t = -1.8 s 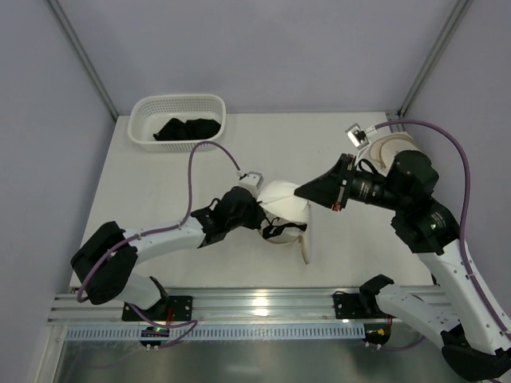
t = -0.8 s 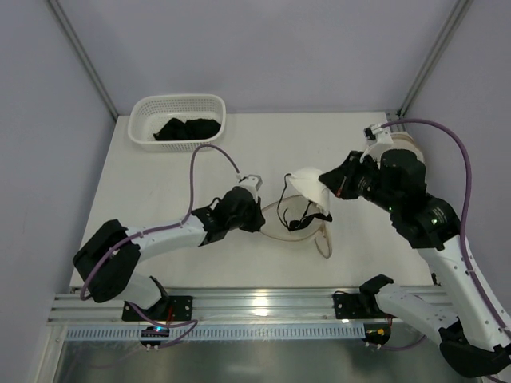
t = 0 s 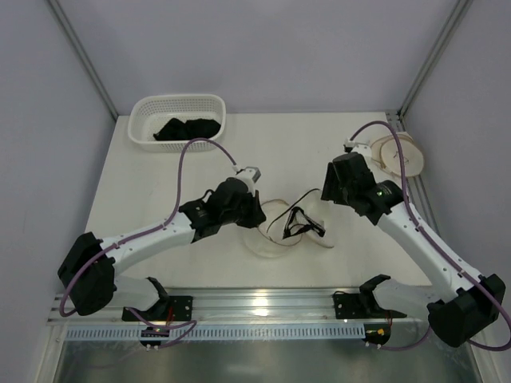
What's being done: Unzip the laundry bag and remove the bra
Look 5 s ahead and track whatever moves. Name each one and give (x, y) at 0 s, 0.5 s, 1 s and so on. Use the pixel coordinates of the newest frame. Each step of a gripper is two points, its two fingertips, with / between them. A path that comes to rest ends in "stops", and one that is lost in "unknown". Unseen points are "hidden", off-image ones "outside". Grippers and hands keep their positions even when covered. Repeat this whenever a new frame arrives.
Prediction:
white bra with black straps: (304, 215) (303, 221) (301, 224) (300, 224) (300, 219) (308, 199) (298, 179) (264, 169) (260, 185) (266, 208) (272, 231)
robot's left gripper: (265, 218)/(265, 218) (267, 219)/(267, 219) (268, 220)/(268, 220) (268, 220)/(268, 220) (268, 221)/(268, 221) (267, 221)/(267, 221) (255, 235)/(255, 235) (236, 229)/(260, 228) (232, 208)/(255, 214) (240, 190)/(262, 204) (279, 203)/(287, 221)
robot's right gripper: (326, 191)/(345, 194) (298, 197)/(313, 196) (284, 226)/(298, 224) (285, 224)/(288, 224) (284, 216)/(284, 216) (328, 191)/(328, 191) (299, 162)/(299, 162) (271, 155)/(271, 154) (267, 171)/(267, 171) (277, 193)/(277, 192) (278, 207)/(278, 207)

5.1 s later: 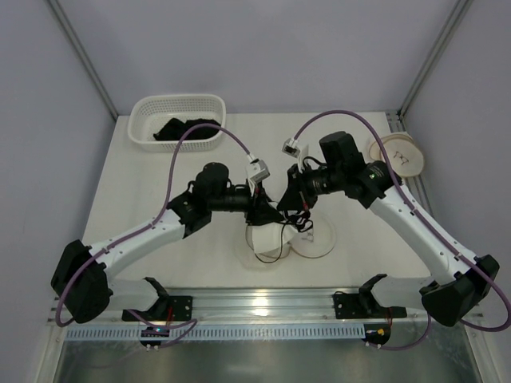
white bra with black straps: (275, 235) (271, 236) (244, 165) (217, 128) (203, 118) (199, 122) stops
robot's left gripper: (282, 212)/(284, 217) (279, 216)/(279, 216) (241, 149)/(241, 149) (210, 91)/(210, 91) (185, 111)/(200, 101) (186, 120)/(209, 107) (227, 182)/(252, 179) (218, 196)/(241, 195) (209, 205)/(232, 203) (207, 208)/(230, 206) (207, 210)/(230, 207)
robot's right gripper: (278, 207)/(278, 207) (276, 206)/(288, 195) (305, 192)/(328, 185) (306, 215)/(328, 209) (307, 224)/(328, 220) (317, 217)/(342, 218) (327, 238)/(349, 246) (326, 239)/(337, 245) (322, 237)/(334, 243) (328, 232)/(345, 242) (336, 246)/(344, 251)

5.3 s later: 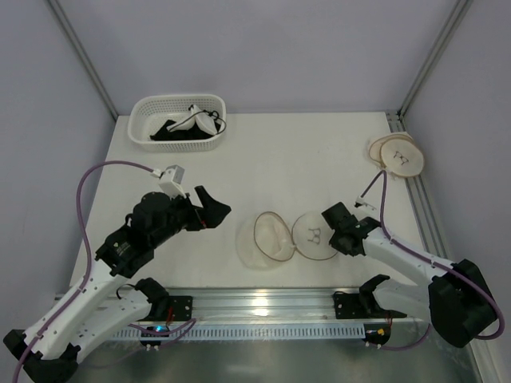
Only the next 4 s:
round white mesh laundry bag: (287, 239) (319, 219) (320, 219) (312, 223) (314, 224) (327, 200) (357, 159) (400, 124) (406, 133)
robot's left gripper: (206, 209)/(229, 207) (204, 211)/(227, 209) (201, 212)/(224, 209) stops
robot's right gripper: (339, 245)/(339, 246) (368, 195)/(368, 195) (326, 196)/(326, 196) (284, 224)/(310, 212) (299, 217)/(326, 210) (319, 217)/(319, 217) (370, 147)/(370, 147) (413, 121)/(413, 121) (386, 129)/(410, 136)

